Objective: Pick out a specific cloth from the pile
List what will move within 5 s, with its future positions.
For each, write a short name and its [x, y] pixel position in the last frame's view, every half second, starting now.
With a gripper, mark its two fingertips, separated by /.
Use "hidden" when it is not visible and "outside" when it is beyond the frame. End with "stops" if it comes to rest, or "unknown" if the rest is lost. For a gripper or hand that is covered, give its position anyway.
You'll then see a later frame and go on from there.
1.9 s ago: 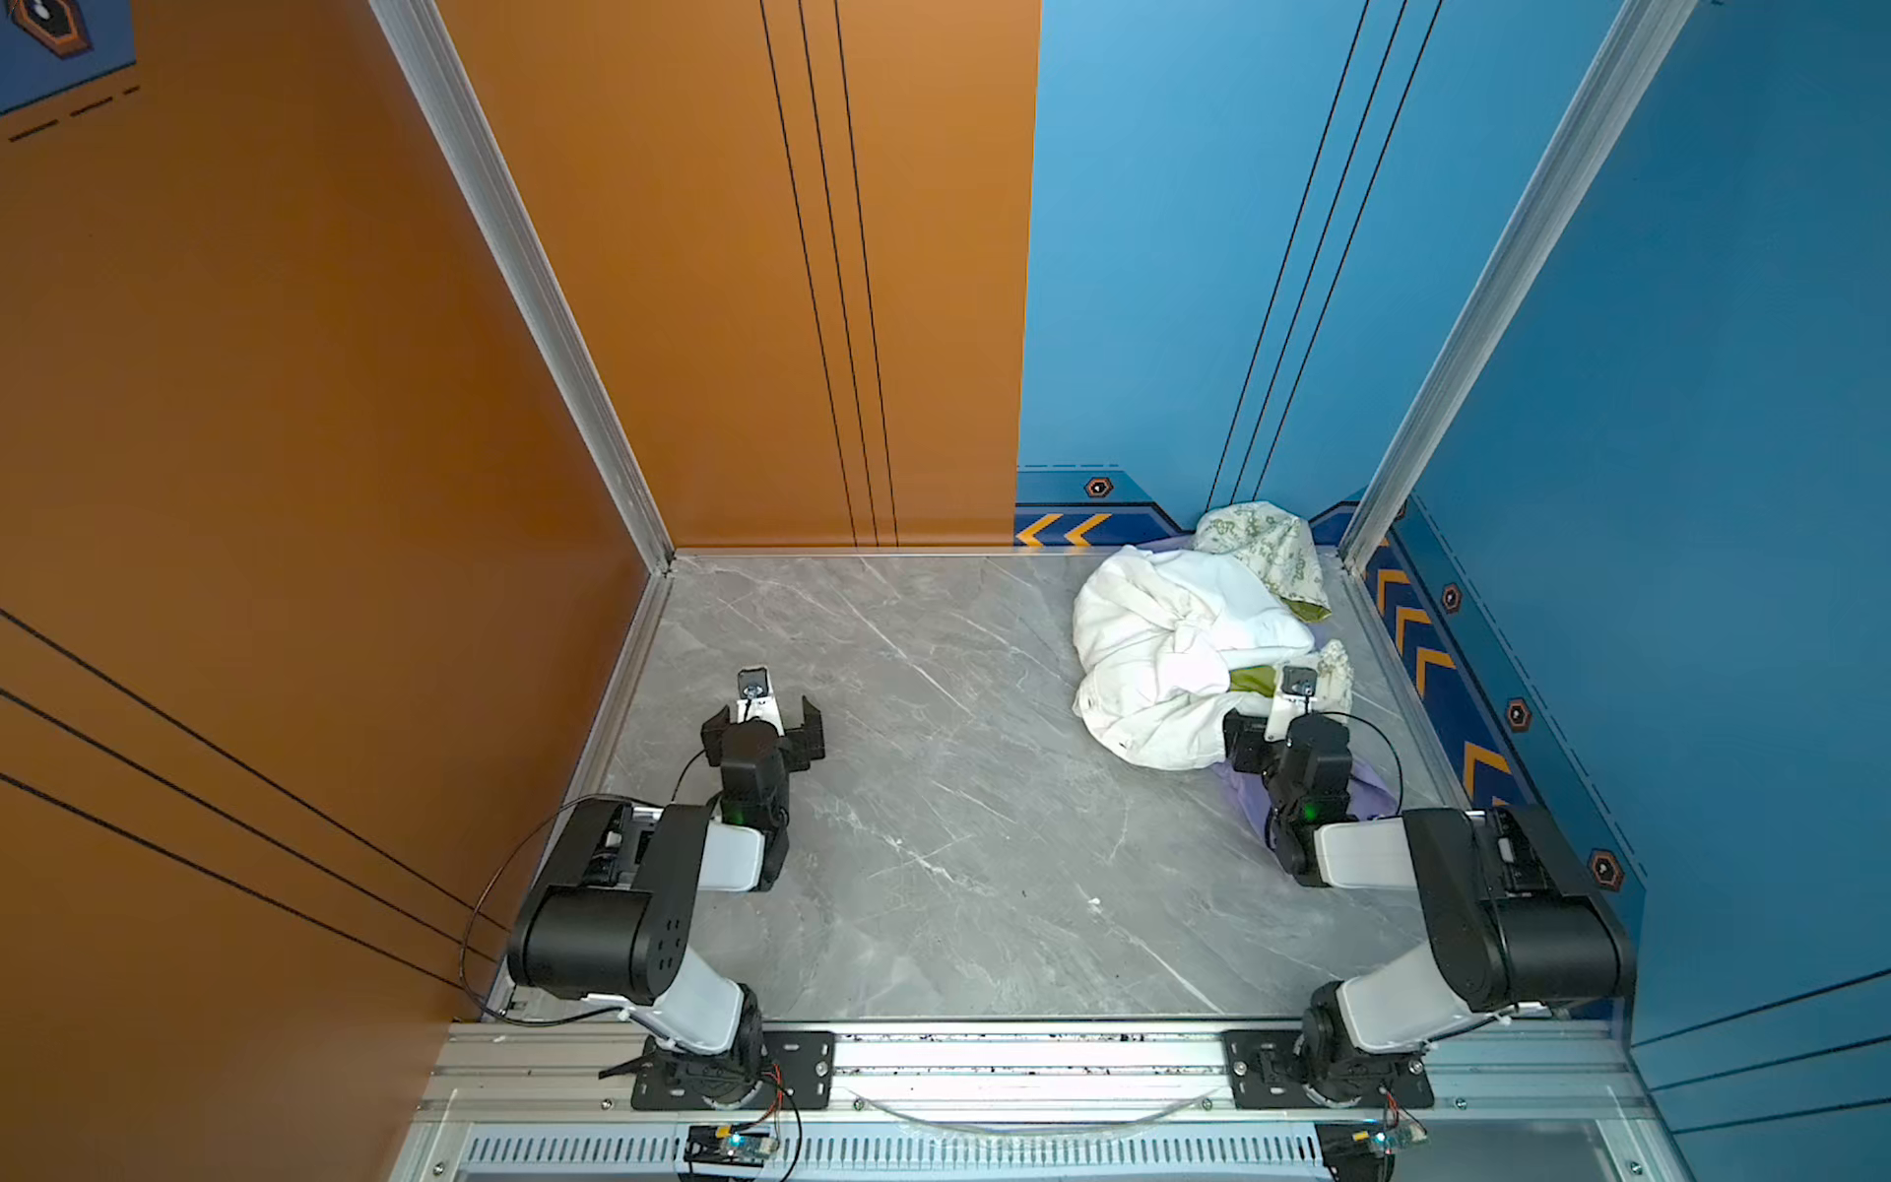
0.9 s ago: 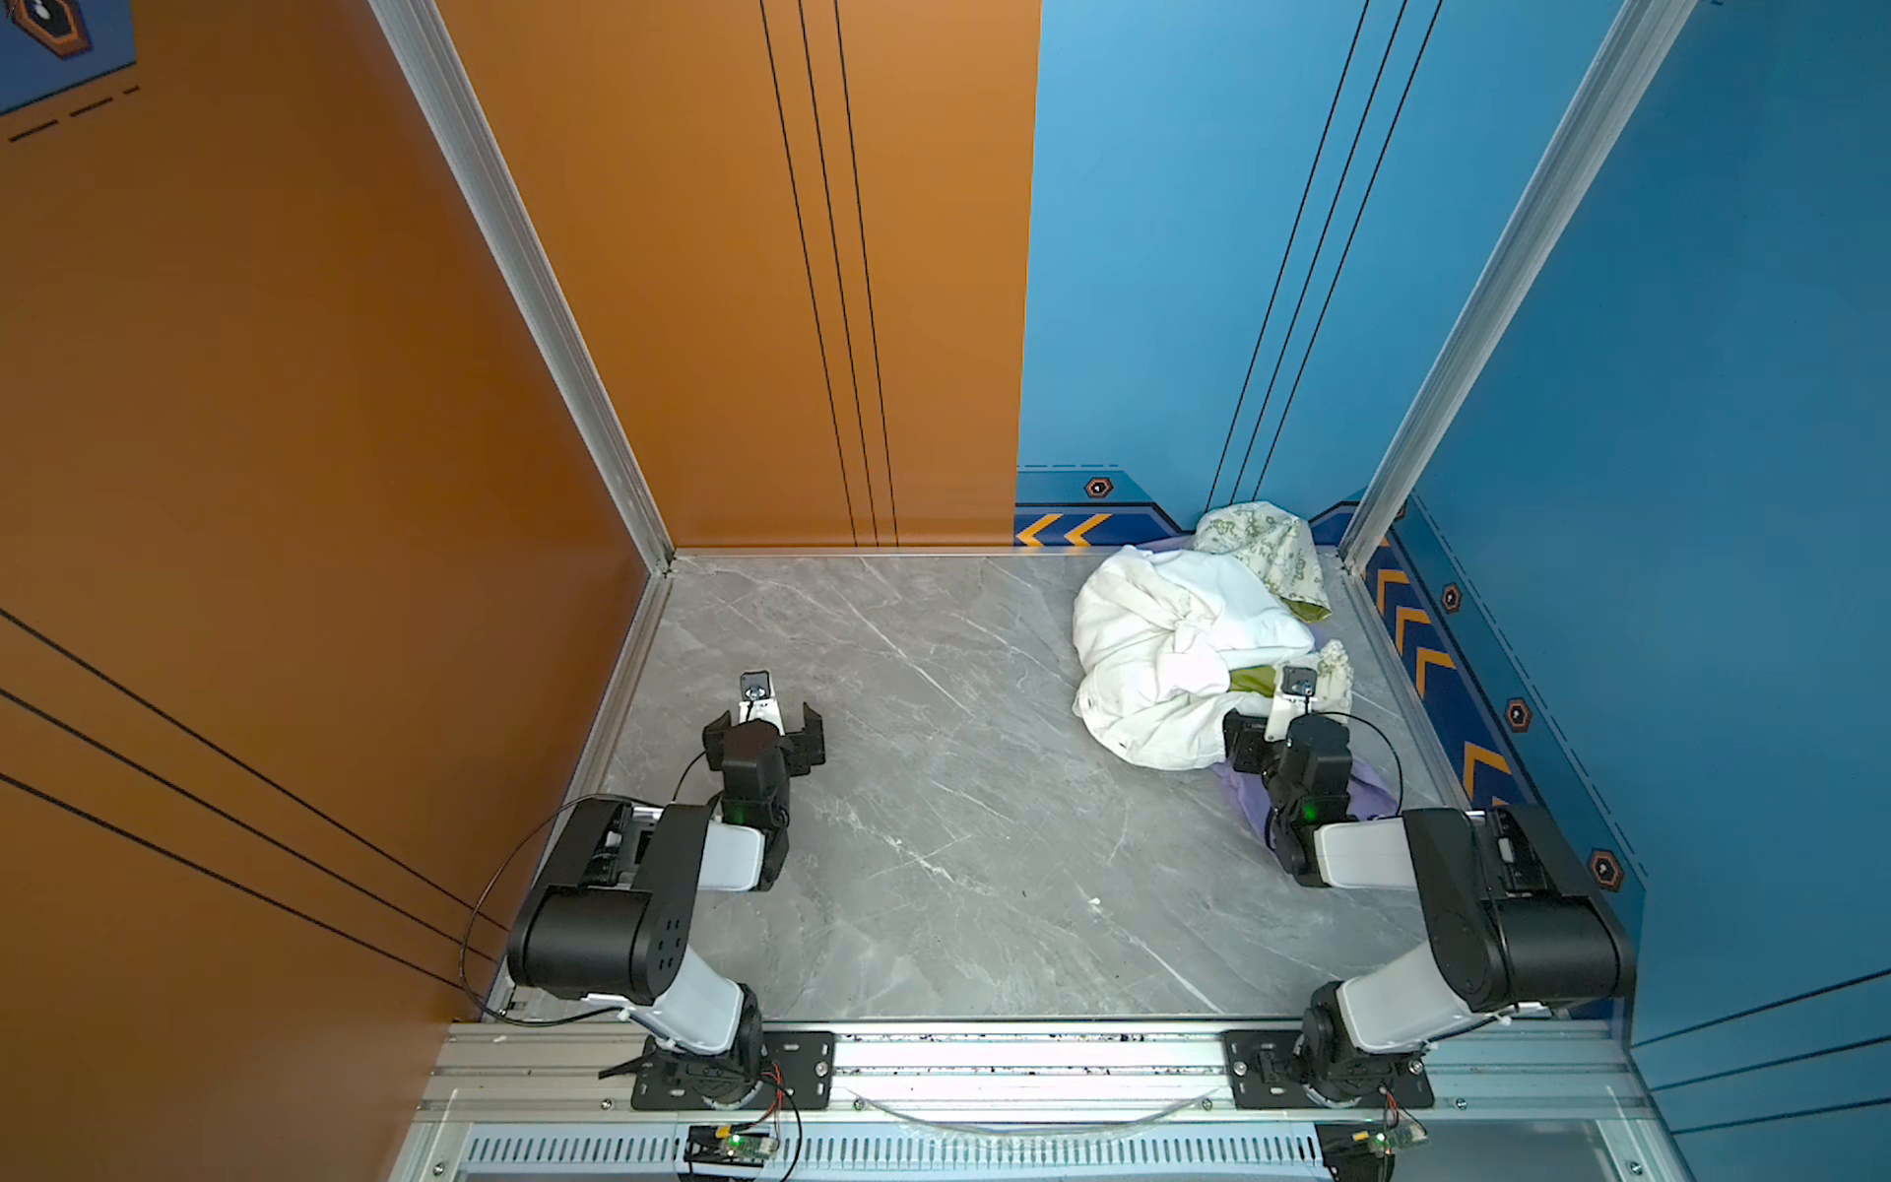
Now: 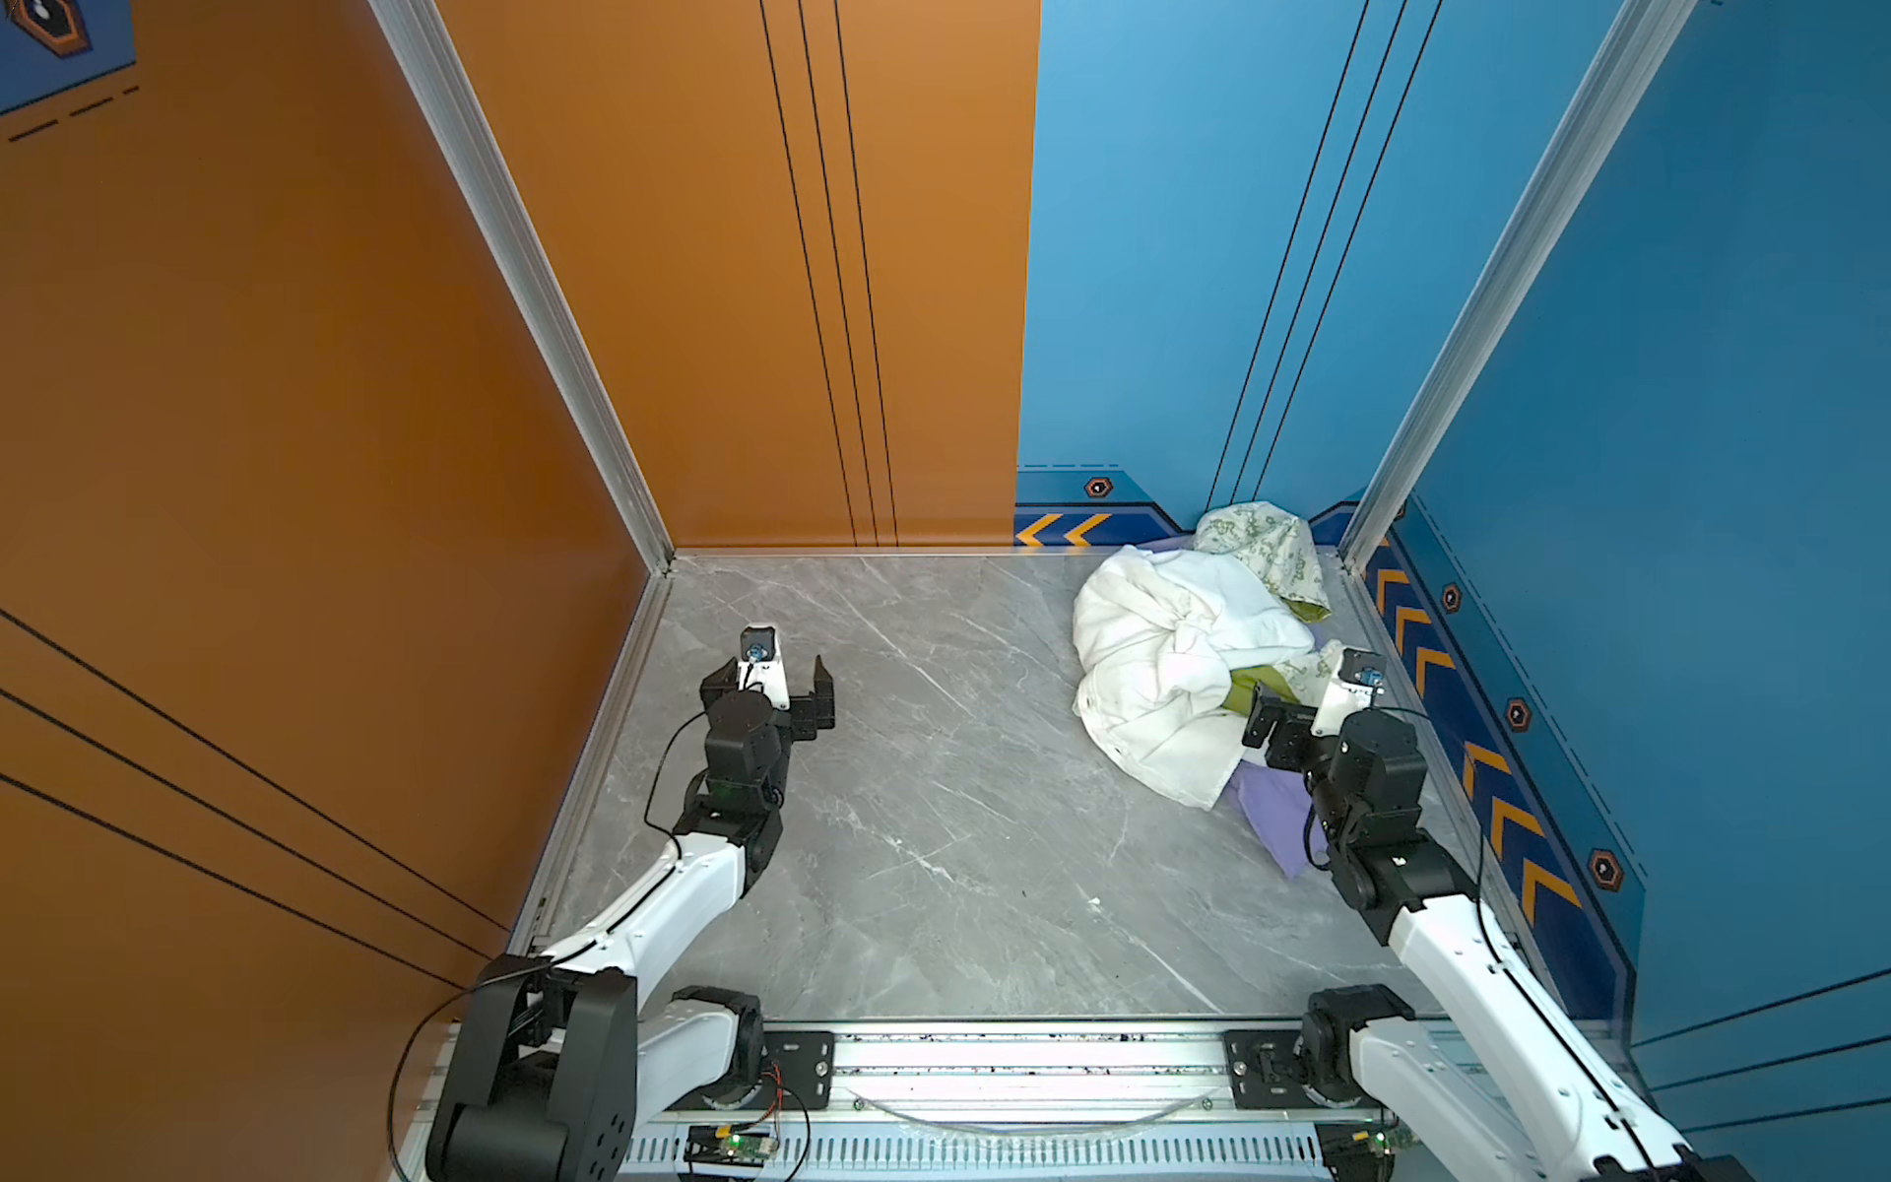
purple cloth: [1276, 739] [1276, 739] [1276, 739] [1276, 739] [1276, 739] [1276, 739] [1276, 739] [1283, 739] [1280, 701] [1275, 654] [1272, 634]
white cloth: [1176, 665] [1176, 665] [1176, 665] [1176, 665] [1176, 665] [1176, 665] [1178, 657] [1184, 636] [1194, 599] [1190, 571] [1122, 544]
floral patterned cloth: [1271, 588] [1271, 588] [1271, 588] [1271, 588] [1271, 588] [1271, 588] [1271, 588] [1266, 575] [1249, 564] [1224, 564] [1181, 569]
olive green cloth: [1273, 671] [1273, 671] [1273, 671] [1273, 671] [1273, 671] [1273, 671] [1283, 661] [1295, 631] hidden hidden hidden
left gripper: [730, 659]/[818, 653] [777, 650]/[872, 653] [782, 643]/[879, 648] [783, 639]/[883, 647] [811, 633]/[908, 653] stops
right gripper: [1256, 686]/[1344, 697] [1288, 724]/[1374, 733] [1269, 766]/[1335, 767] [1243, 796]/[1291, 785] [1241, 779]/[1263, 770] [1252, 763]/[1264, 757] [1274, 735]/[1286, 729] [1299, 675]/[1311, 670] [1329, 576]/[1341, 570] [1350, 492]/[1362, 486] [1332, 452]/[1344, 444]

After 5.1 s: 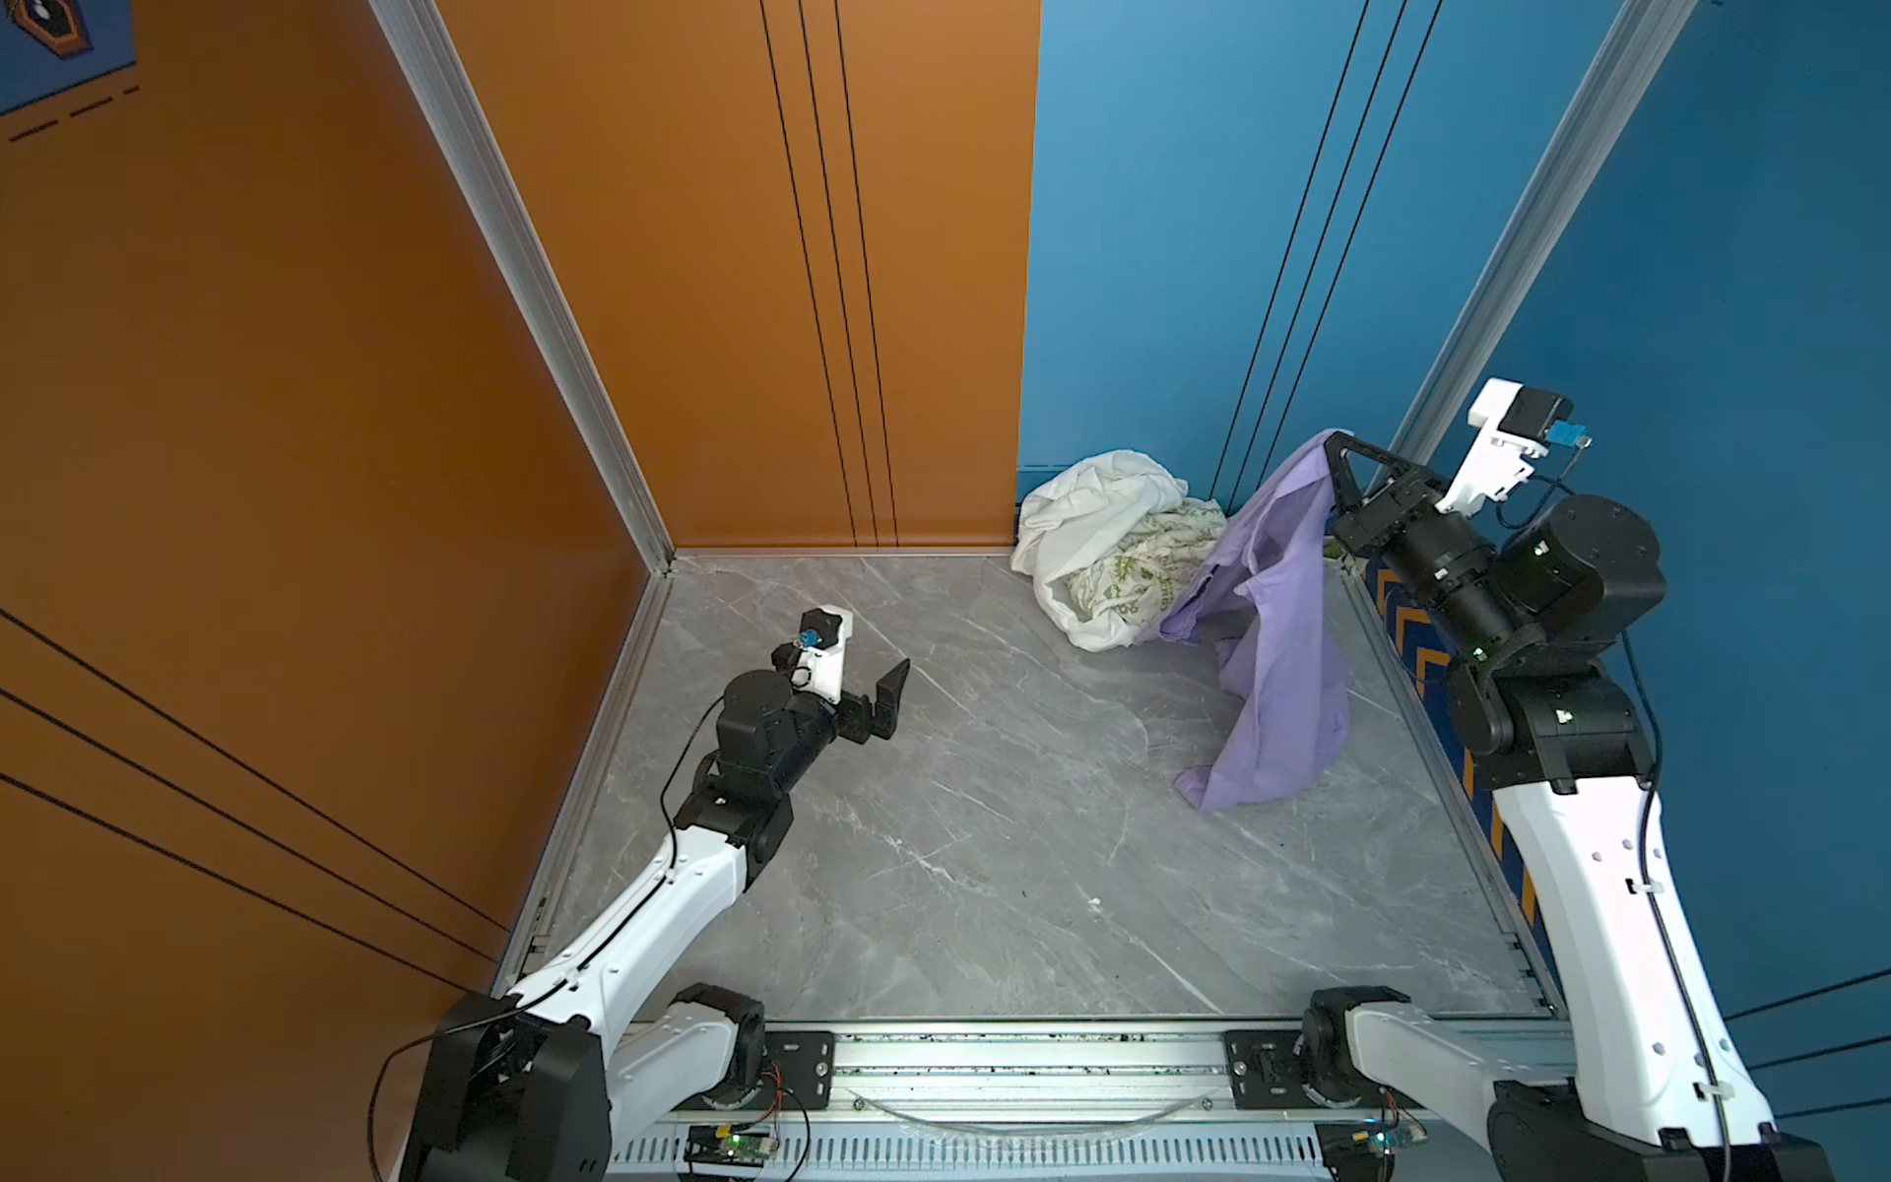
purple cloth: [1271, 629] [1238, 647] [1154, 748] [1111, 774] [1111, 774] [1111, 774] [1111, 774] [1111, 774] [1111, 774] [1117, 771] [1123, 759]
right gripper: [1324, 443]/[1336, 434] [1256, 461]/[1268, 452] [1083, 609]/[1117, 592] [1140, 652]/[1177, 633] [1213, 720]/[1237, 690] [1239, 748]/[1269, 713] [1250, 761]/[1284, 726] [1251, 763]/[1279, 735] [1253, 760]/[1269, 744] [1276, 721]/[1288, 712] [1291, 641]/[1303, 635]

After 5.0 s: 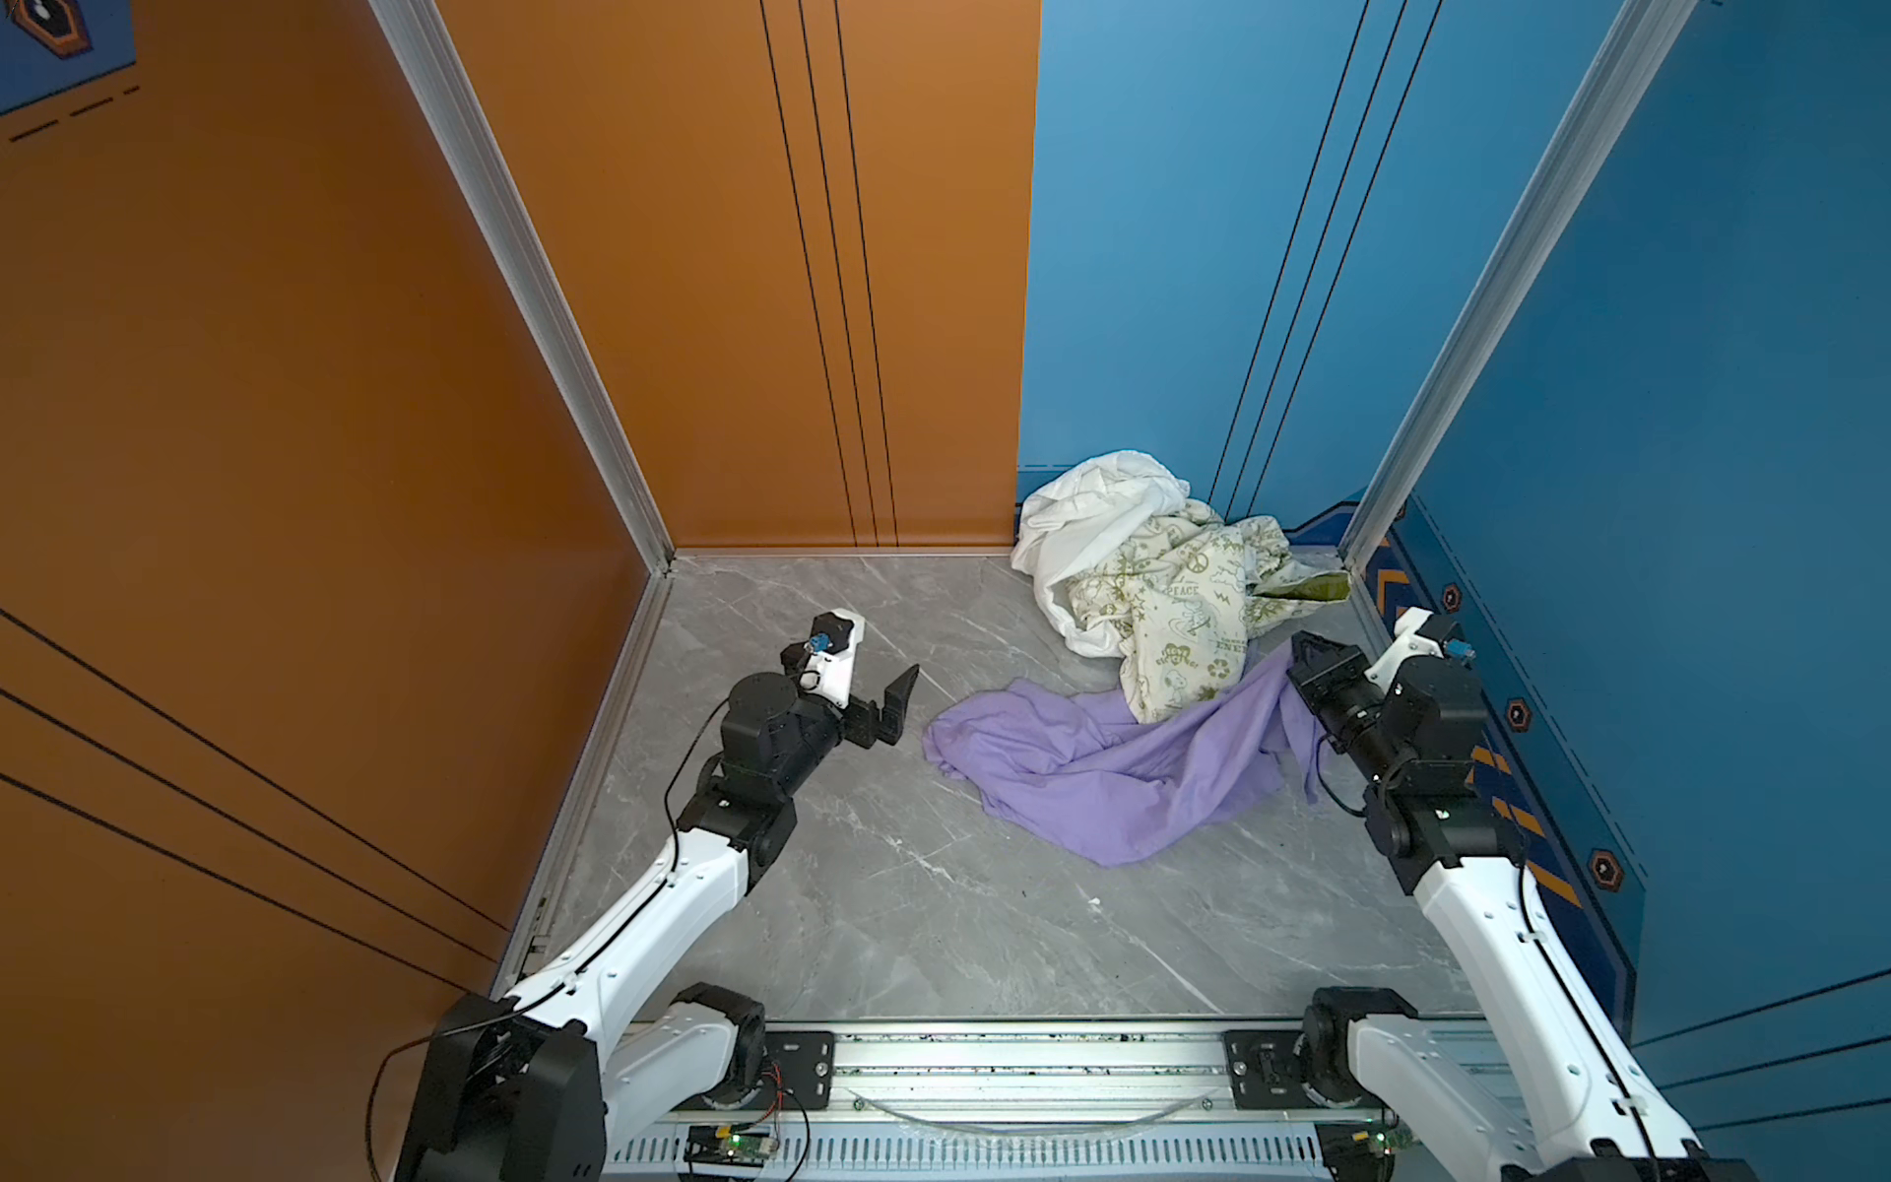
purple cloth: [1123, 759] [1078, 739] [1040, 768] [1040, 768] [1040, 768] [1040, 768] [1066, 755] [1080, 749] [1032, 766] [1021, 784] [1025, 780]
left gripper: [821, 635]/[919, 662] [821, 635]/[919, 662] [797, 639]/[898, 656] [795, 641]/[895, 656] [795, 641]/[895, 656] [795, 641]/[895, 656] [795, 641]/[895, 656] [792, 641]/[893, 656] [788, 641]/[888, 656] [840, 651]/[932, 672] [949, 691]/[1018, 720]
right gripper: [1291, 641]/[1303, 635] [1105, 585]/[1117, 576] [995, 677]/[1033, 652] [1126, 697]/[1138, 654] [1157, 716]/[1178, 685] [1148, 726]/[1161, 714] [1173, 681]/[1184, 673] [1130, 654]/[1143, 644] [1005, 675]/[1022, 664] [1012, 687]/[1073, 680] [1094, 680]/[1164, 683]

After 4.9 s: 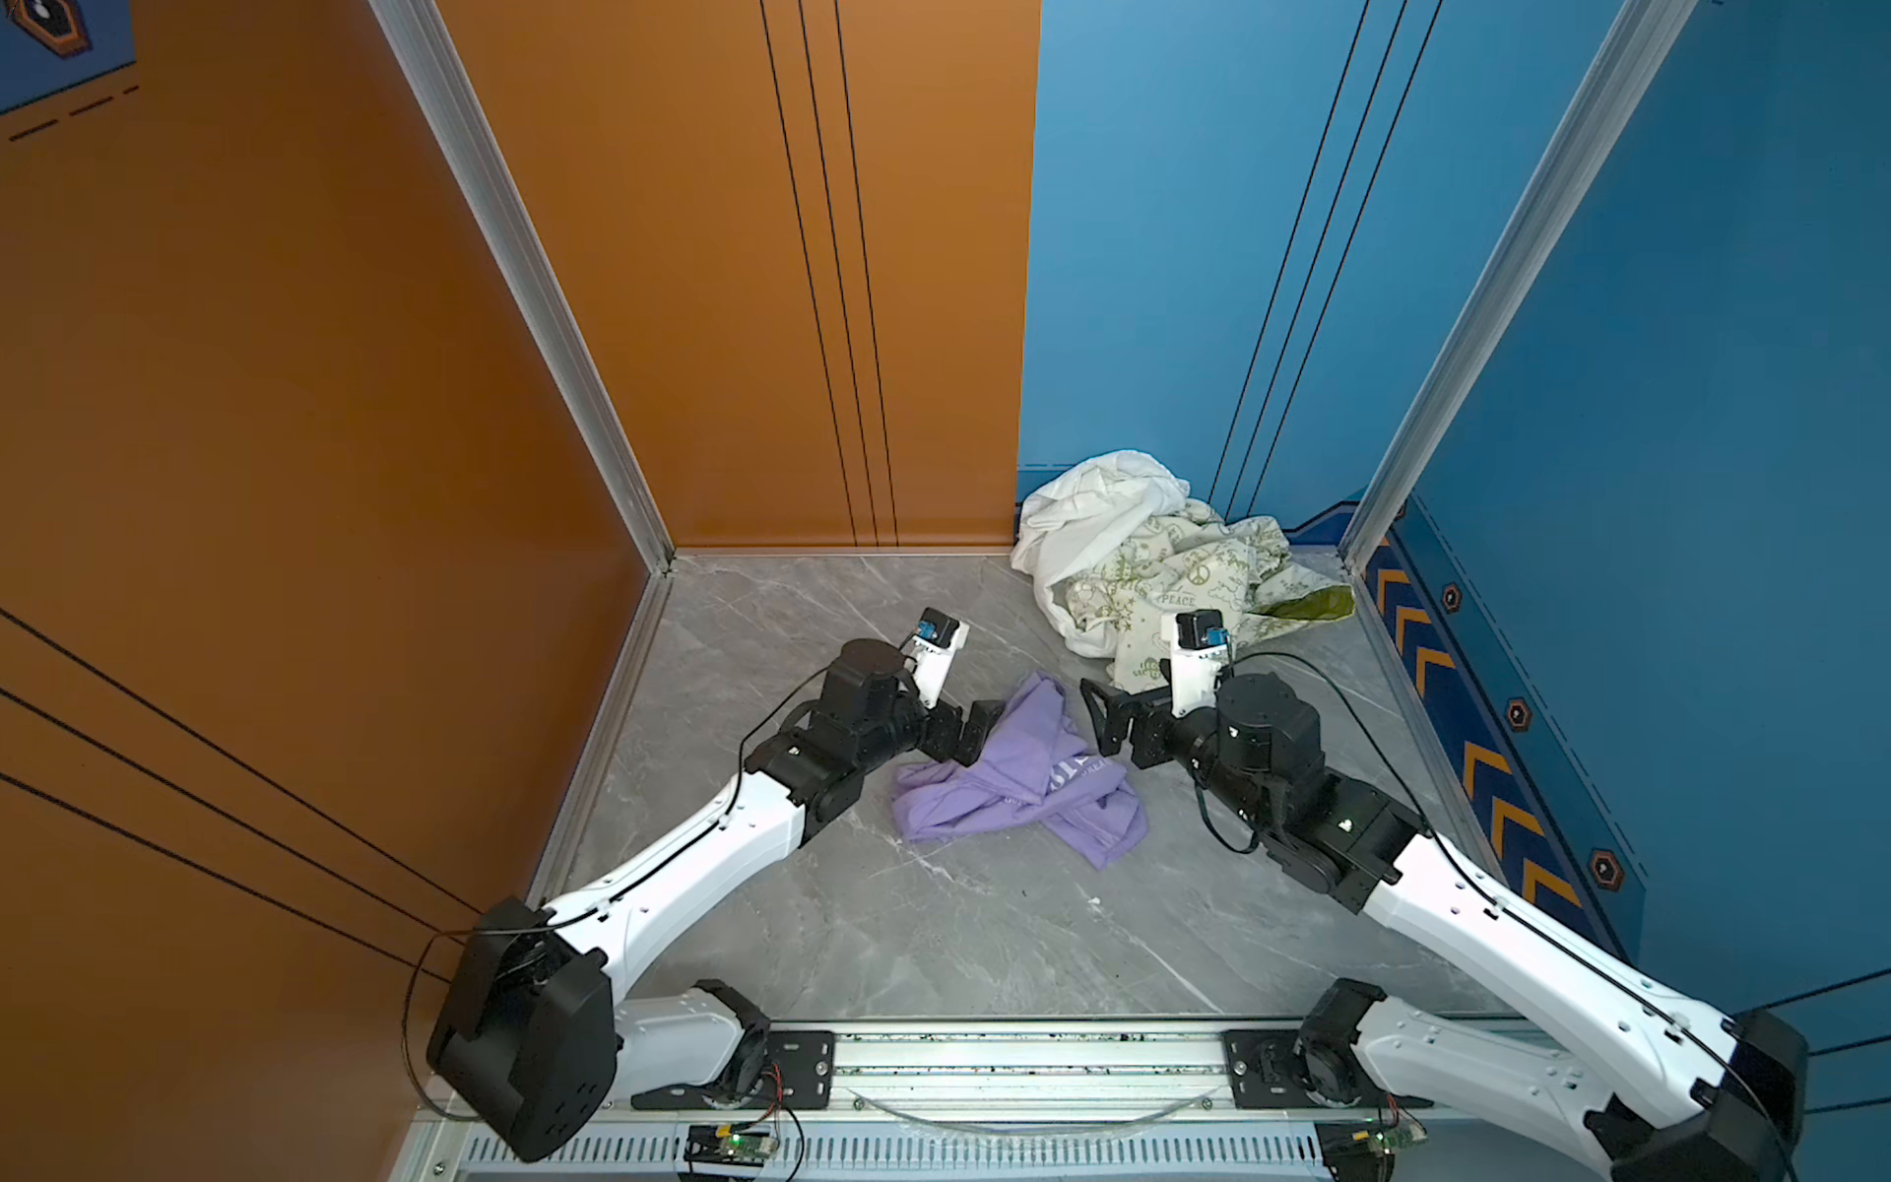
purple cloth: [1025, 780] [1025, 780] [1025, 782] [973, 717] [885, 649] [845, 659] stops
left gripper: [934, 668]/[1011, 700] [993, 756]/[1040, 774] [1012, 781]/[1032, 789] [964, 689]/[976, 692] [884, 618]/[896, 619] [839, 647]/[883, 635] [863, 650]/[907, 635] [866, 694]/[901, 674] [788, 656]/[863, 644] [746, 673]/[832, 666] [735, 703]/[818, 699]
right gripper: [1081, 680]/[1149, 686] [1128, 680]/[1206, 676] [1147, 682]/[1227, 676] [1161, 680]/[1241, 677] [1164, 680]/[1244, 677] [1164, 680]/[1244, 677] [1164, 680]/[1244, 677] [1164, 683]/[1244, 680] [1194, 687]/[1276, 688] [1228, 710]/[1308, 716] [1230, 722]/[1307, 729]

